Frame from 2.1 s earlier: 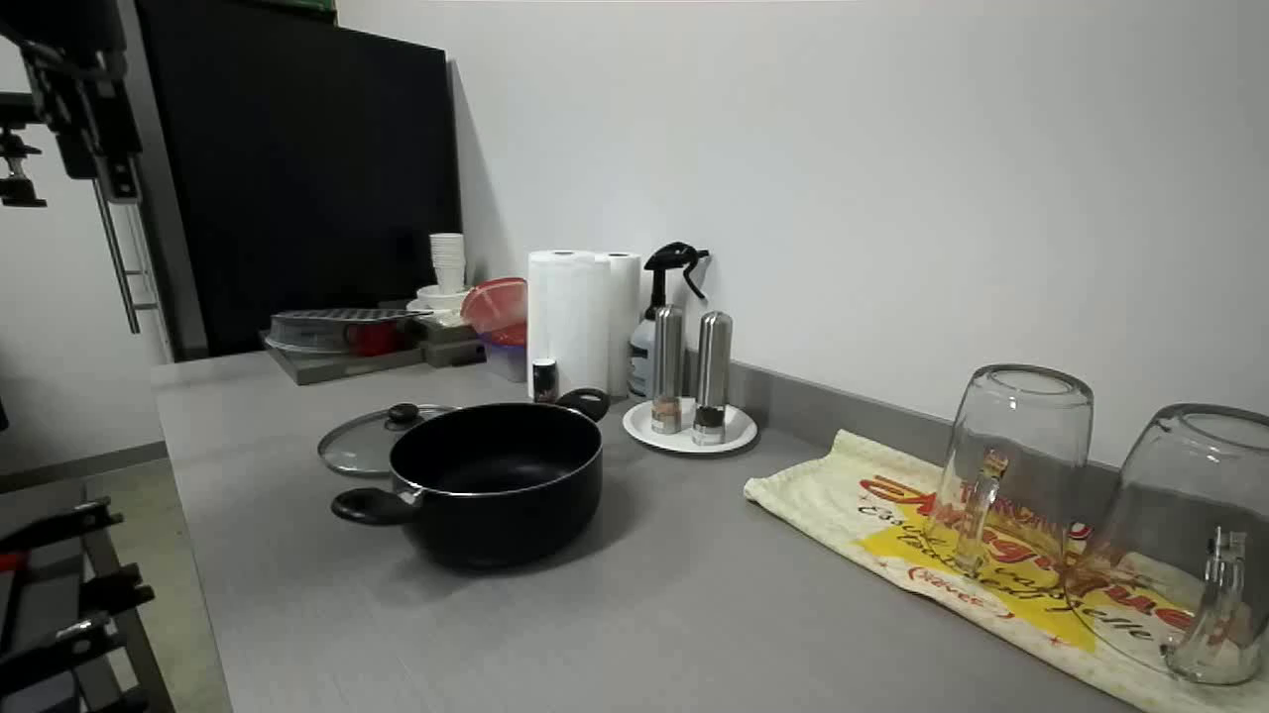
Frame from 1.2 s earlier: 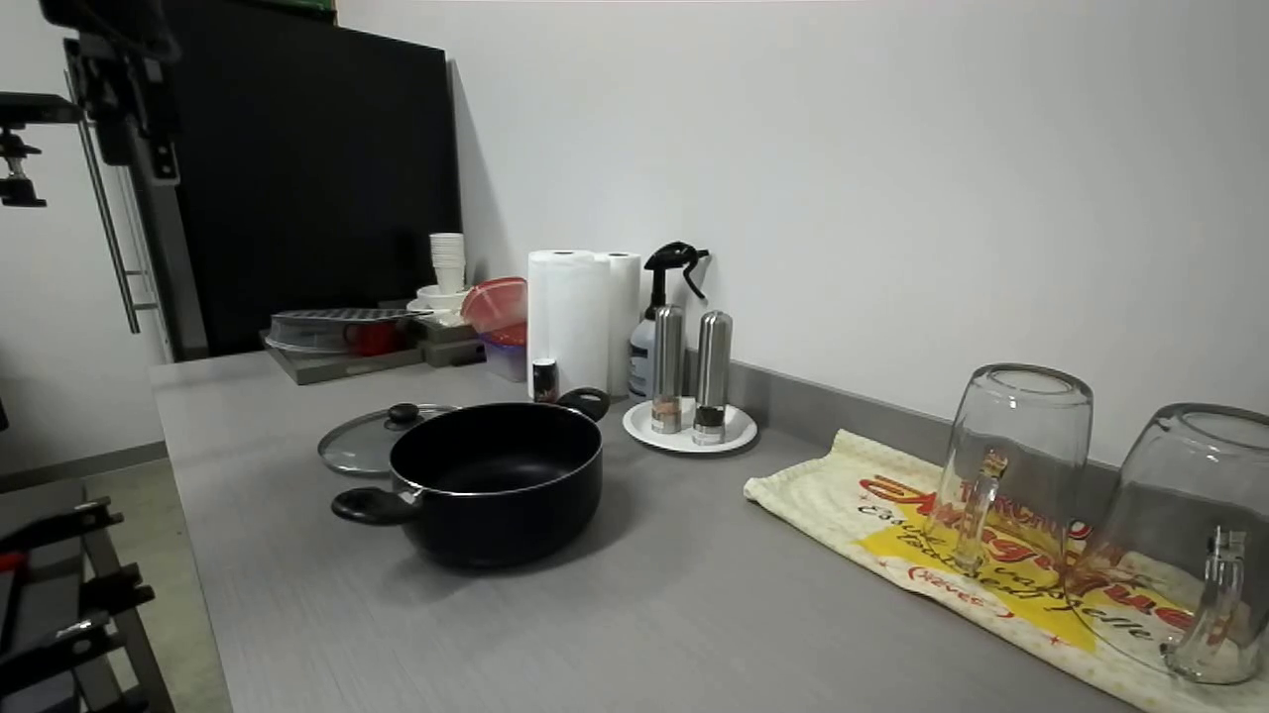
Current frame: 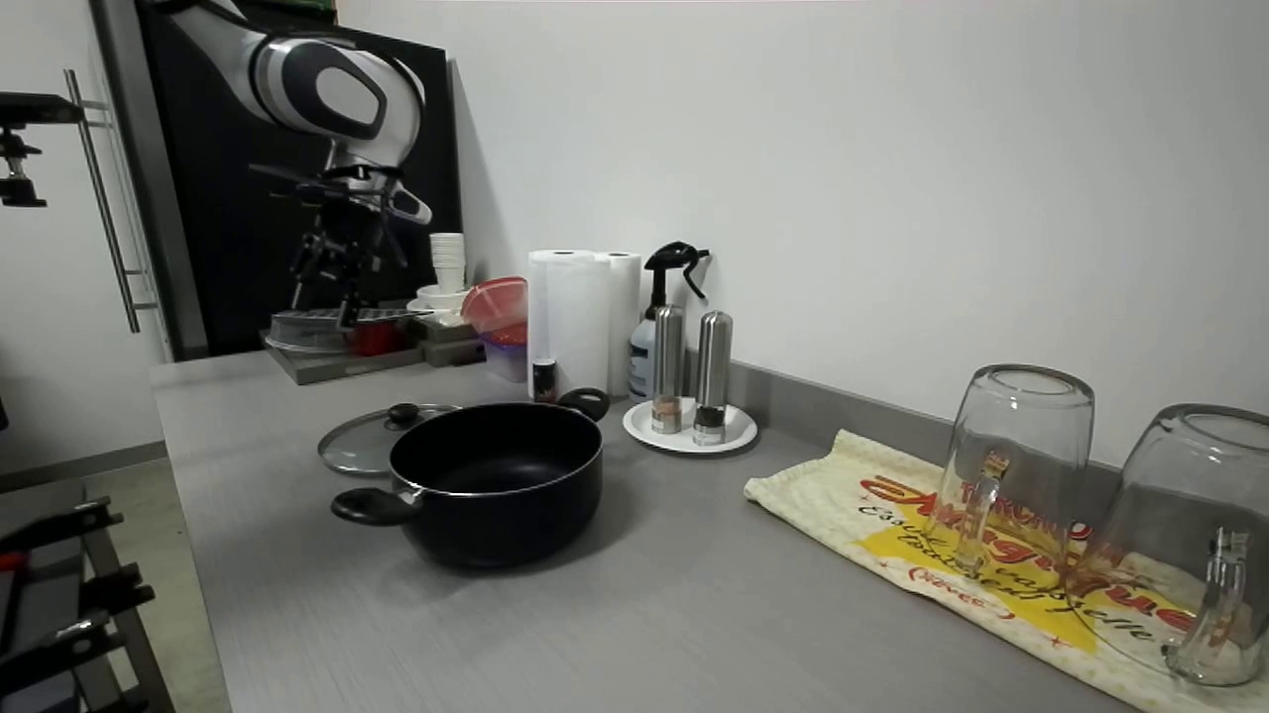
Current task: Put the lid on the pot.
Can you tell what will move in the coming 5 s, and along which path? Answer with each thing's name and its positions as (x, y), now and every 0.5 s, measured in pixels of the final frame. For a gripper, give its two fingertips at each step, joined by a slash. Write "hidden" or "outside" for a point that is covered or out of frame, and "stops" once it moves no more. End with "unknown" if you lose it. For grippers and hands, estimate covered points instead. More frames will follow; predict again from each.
gripper: (346, 331)/(307, 314) (415, 319)/(380, 304) (417, 368)/(383, 358) (424, 401)/(390, 391) (441, 401)/(408, 393) (435, 408)/(402, 399) (428, 406)/(395, 397) (427, 415)/(395, 406) (426, 422)/(393, 413) (413, 426)/(395, 421) (412, 423)/(394, 418)

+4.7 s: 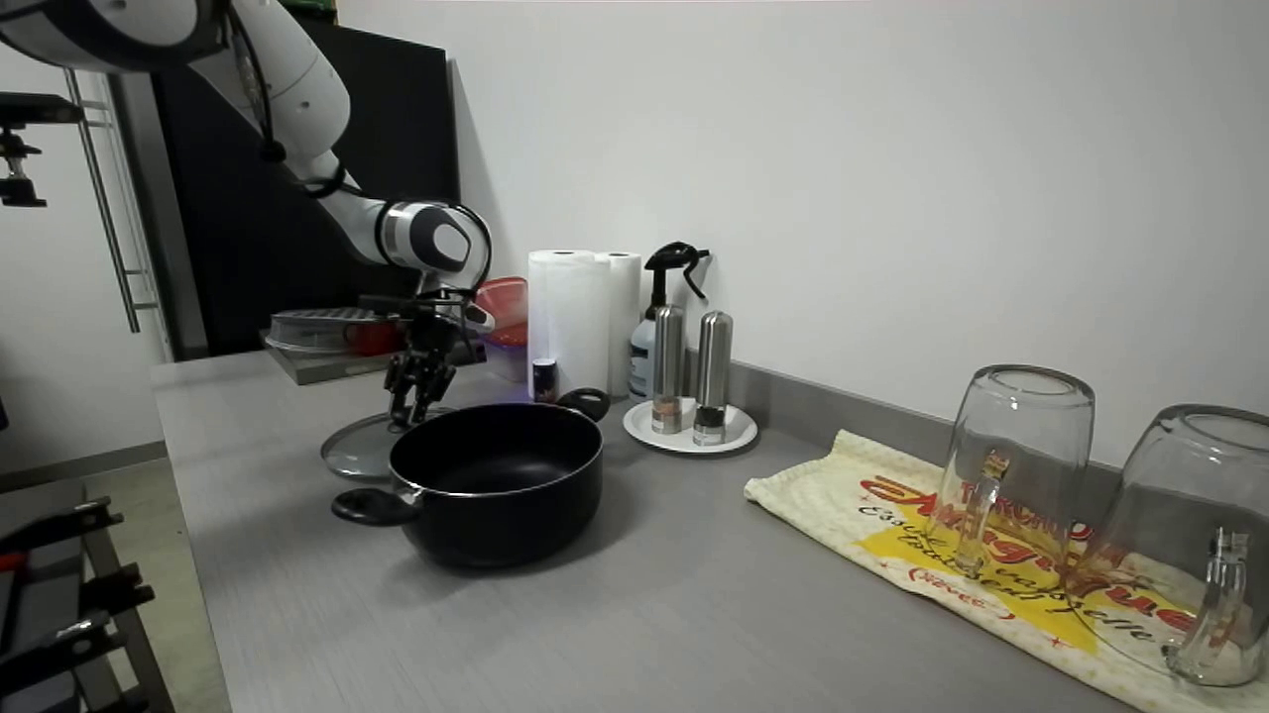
glass lid with black knob: (400, 444) (397, 415) (377, 349) (389, 321) (426, 325) (440, 366) (459, 393) (483, 398) (496, 400) (498, 409) (499, 417)
gripper: (414, 426)/(396, 421) (406, 398)/(388, 392) (388, 330)/(371, 325) (399, 301)/(385, 295) (431, 306)/(422, 298) (439, 347)/(435, 336) (457, 377)/(456, 365) (476, 377)/(477, 366) (491, 377)/(493, 365) (492, 385)/(494, 372) (492, 397)/(495, 384)

